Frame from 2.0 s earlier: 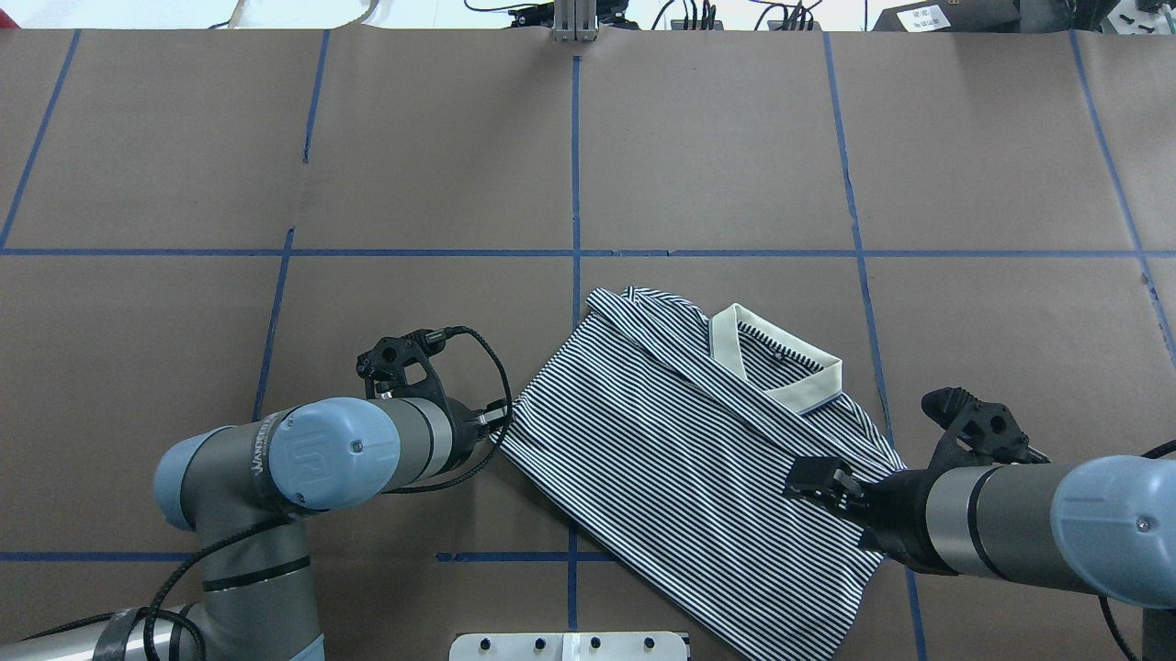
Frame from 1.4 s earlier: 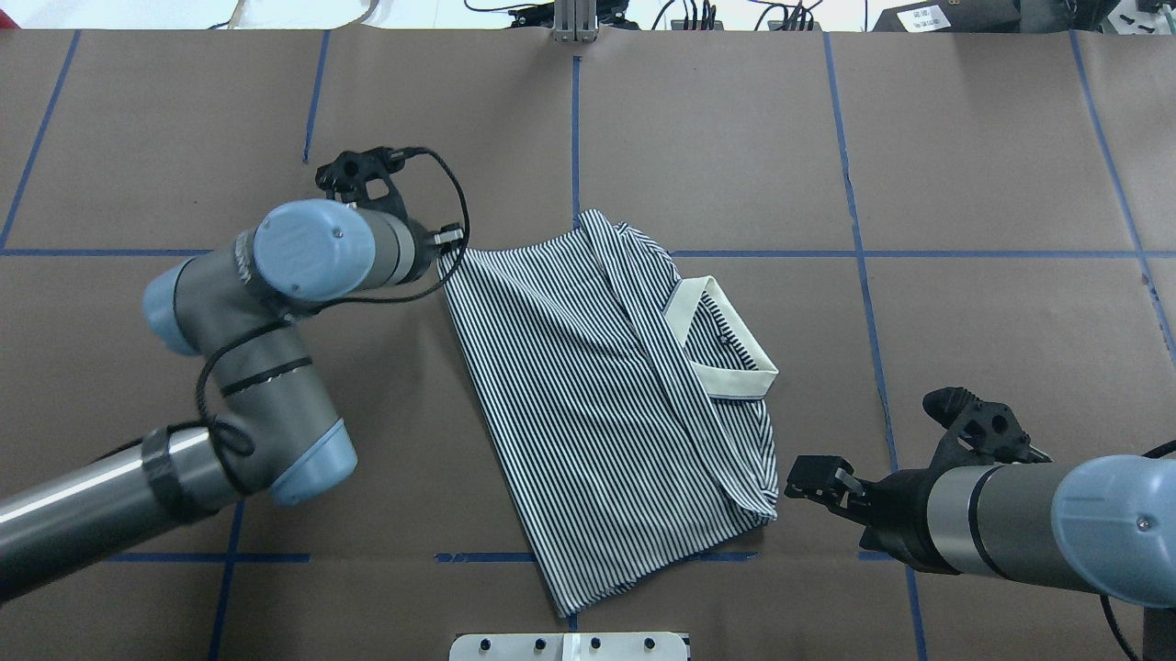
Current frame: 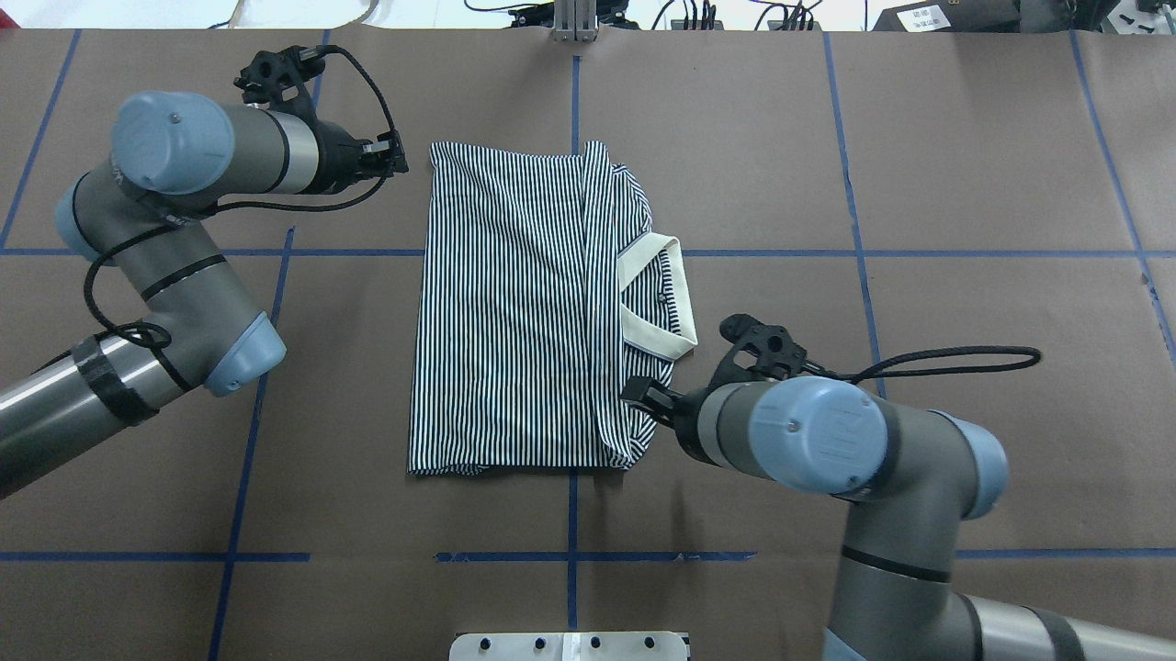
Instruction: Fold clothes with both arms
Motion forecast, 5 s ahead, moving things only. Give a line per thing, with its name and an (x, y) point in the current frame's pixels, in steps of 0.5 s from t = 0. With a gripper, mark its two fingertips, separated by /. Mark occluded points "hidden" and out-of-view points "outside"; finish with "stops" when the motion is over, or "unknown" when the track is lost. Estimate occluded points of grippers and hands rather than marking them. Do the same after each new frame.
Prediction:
robot's left gripper: (396, 168)/(409, 163) (386, 178)/(401, 173) (389, 179)/(404, 173) (393, 179)/(408, 173) (392, 181)/(408, 174) (416, 222)/(432, 214) (424, 386)/(447, 374) (411, 449)/(438, 435) (416, 480)/(442, 468) (432, 479)/(432, 479) (444, 474)/(445, 474)
robot's right gripper: (639, 403)/(702, 438) (595, 410)/(658, 435) (608, 421)/(655, 445) (614, 432)/(653, 455) (625, 443)/(628, 445) (628, 439)/(630, 440) (633, 438)/(635, 440) (635, 438)/(637, 440) (636, 439)/(638, 440) (641, 439)/(644, 441) (655, 449)/(657, 451)

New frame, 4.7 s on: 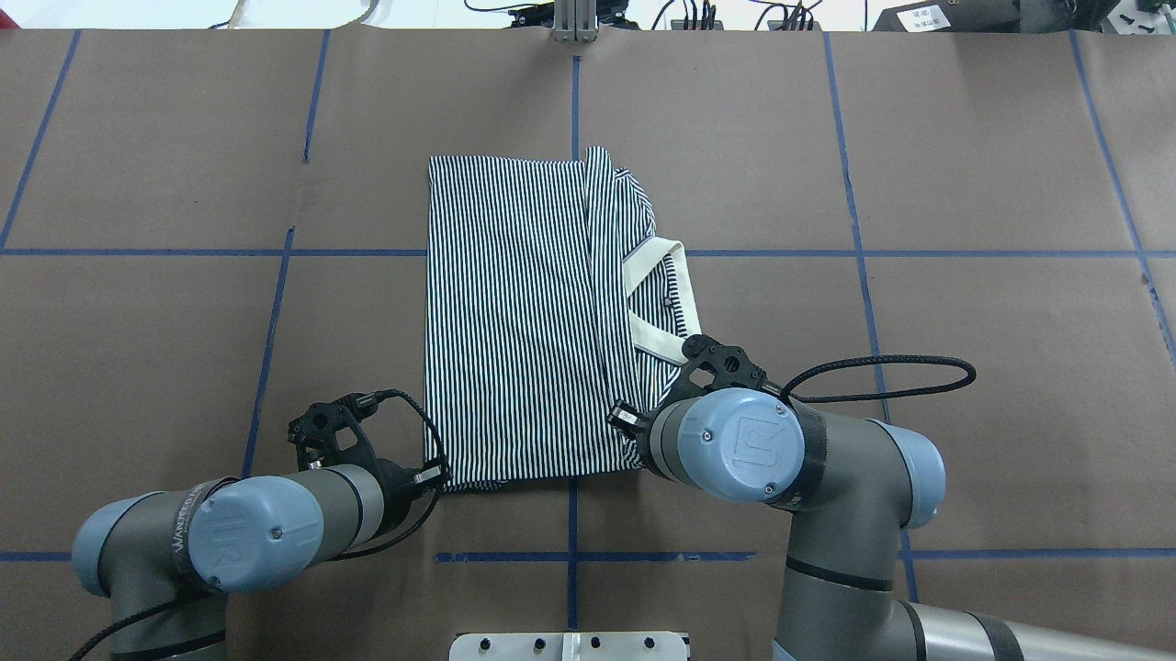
striped polo shirt: (549, 321) (562, 312) (574, 303) (578, 293) (577, 282) stops
robot's left gripper: (435, 478)/(435, 478) (447, 474)/(447, 474) (444, 393)/(445, 393) (450, 283)/(451, 283) (451, 220)/(451, 220) (430, 166)/(447, 160) (460, 174)/(473, 168) (491, 205)/(492, 205) stops
robot's right gripper: (643, 440)/(645, 441) (672, 462)/(674, 463) (665, 378)/(668, 380) (648, 268)/(650, 270) (635, 219)/(638, 221) (624, 146)/(662, 170) (629, 128)/(684, 160) (625, 203)/(655, 218) (618, 224)/(618, 224) (626, 224)/(626, 224) (630, 184)/(630, 184)

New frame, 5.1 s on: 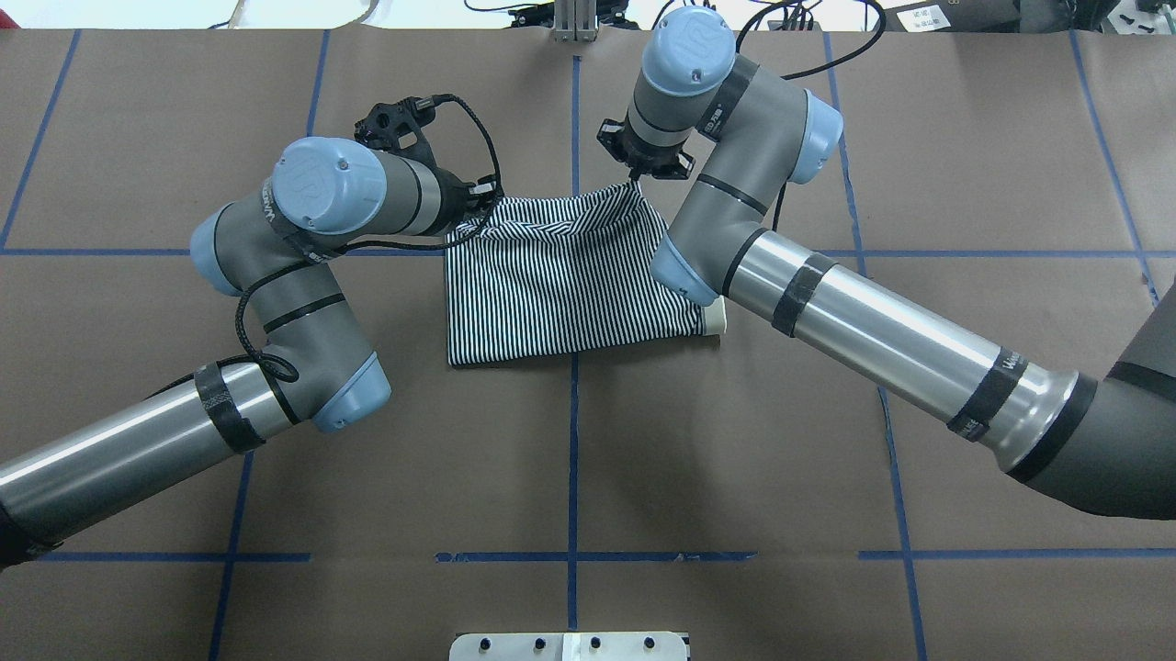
robot's left gripper: (487, 209)/(488, 209) (525, 234)/(525, 234) (547, 251)/(547, 251) (540, 185)/(541, 185) (461, 94)/(462, 93) (253, 81)/(253, 81) outside outside outside outside outside
robot's right gripper: (636, 172)/(636, 172) (687, 110)/(687, 110) (741, 107)/(741, 107) (757, 122)/(757, 122) (798, 141)/(798, 141) (957, 142)/(959, 142) (1143, 170)/outside outside outside outside outside

